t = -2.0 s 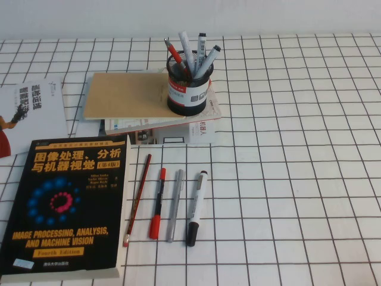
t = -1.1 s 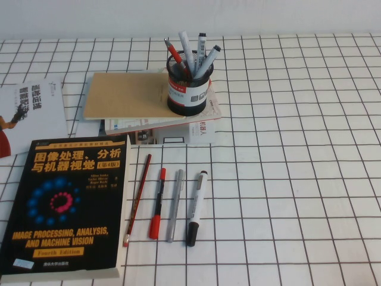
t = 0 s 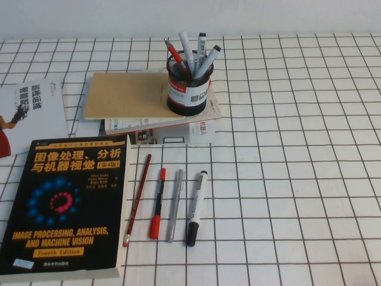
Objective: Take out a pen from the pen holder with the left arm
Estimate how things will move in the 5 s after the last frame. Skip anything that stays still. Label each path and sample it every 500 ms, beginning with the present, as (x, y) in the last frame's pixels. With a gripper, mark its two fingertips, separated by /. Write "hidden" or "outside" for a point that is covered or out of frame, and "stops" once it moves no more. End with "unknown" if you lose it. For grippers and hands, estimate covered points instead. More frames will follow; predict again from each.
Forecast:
red gel pen: (183, 67) (183, 67) (183, 67) (183, 67) (183, 67) (183, 67) (183, 67) (183, 66) (182, 63) (175, 45) (157, 5)
black robot gripper: outside outside (64, 81)/(74, 83) (99, 61)/(118, 64) (139, 46)/(164, 48) (153, 42)/(175, 43) (157, 40)/(176, 37) (159, 36)/(174, 33) (161, 33)/(171, 30) (163, 30)/(168, 29) outside

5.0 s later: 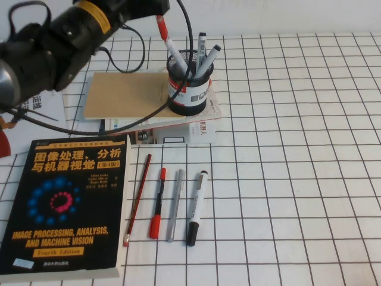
red gel pen: (157, 5) (140, 93) (132, 173) (146, 200) (148, 199) (151, 201) stops
black robot gripper: outside outside (133, 132)/(142, 133) (147, 165)/(157, 166) (145, 155)/(154, 156) (138, 131)/(148, 132) (97, 130)/(107, 132) (63, 197)/(72, 200) outside outside outside

